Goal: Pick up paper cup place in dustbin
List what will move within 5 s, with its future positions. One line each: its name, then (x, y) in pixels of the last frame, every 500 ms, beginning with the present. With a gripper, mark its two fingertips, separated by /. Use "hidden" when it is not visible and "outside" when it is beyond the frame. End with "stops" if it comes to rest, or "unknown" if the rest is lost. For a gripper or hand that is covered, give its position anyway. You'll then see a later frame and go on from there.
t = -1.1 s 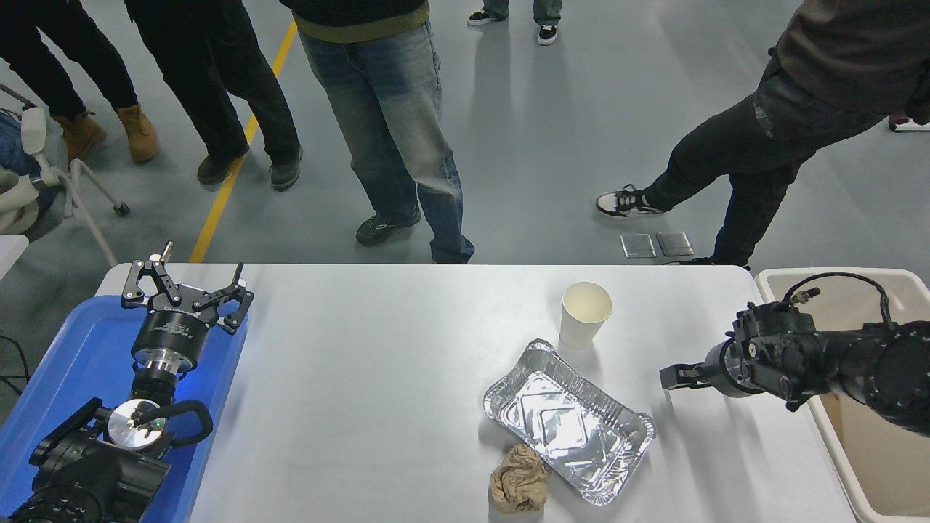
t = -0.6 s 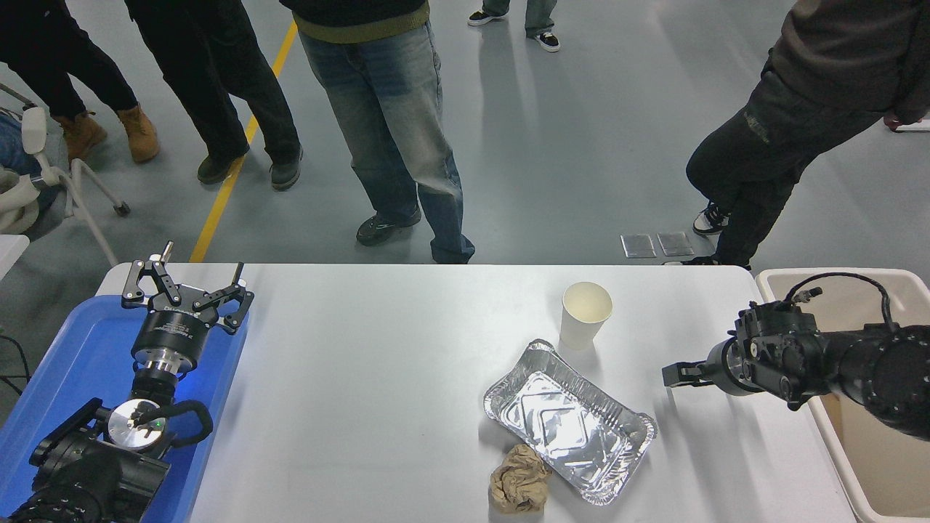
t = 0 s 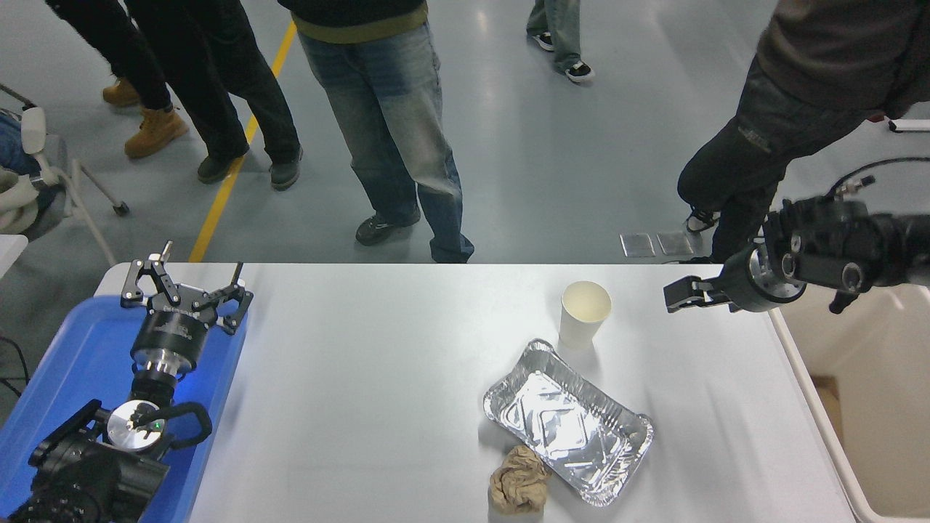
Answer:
white paper cup: (584, 315) (584, 315) (584, 315) (584, 315) (584, 315) (584, 315) (585, 315) (596, 302) (634, 244) (687, 171) (803, 162)
robot's right gripper: (674, 312)/(731, 312) (685, 309)/(752, 299) (649, 309)/(729, 295) (606, 281)/(677, 268) (581, 279)/(637, 271) (591, 302)/(637, 300) (611, 314)/(611, 314) (610, 305)/(610, 305) (663, 236)/(663, 236) (729, 150)/(729, 150) (851, 131)/(851, 131)

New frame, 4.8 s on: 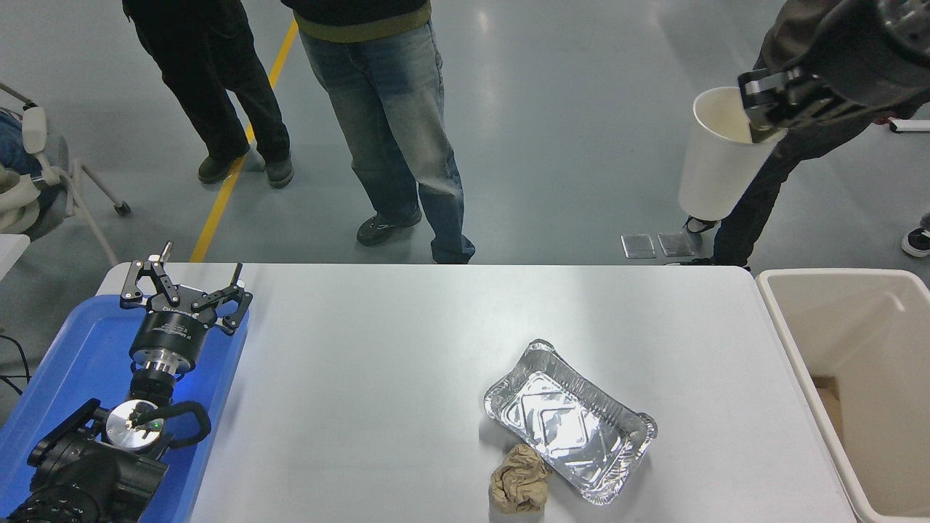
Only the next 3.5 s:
white paper cup: (725, 153) (912, 176) (927, 297) (905, 350) (887, 387) hidden hidden hidden
robot's right gripper: (775, 136)/(775, 136) outside outside outside (915, 404)/(920, 409) (890, 377)/outside (832, 247)/(898, 273) (655, 280)/(723, 275)

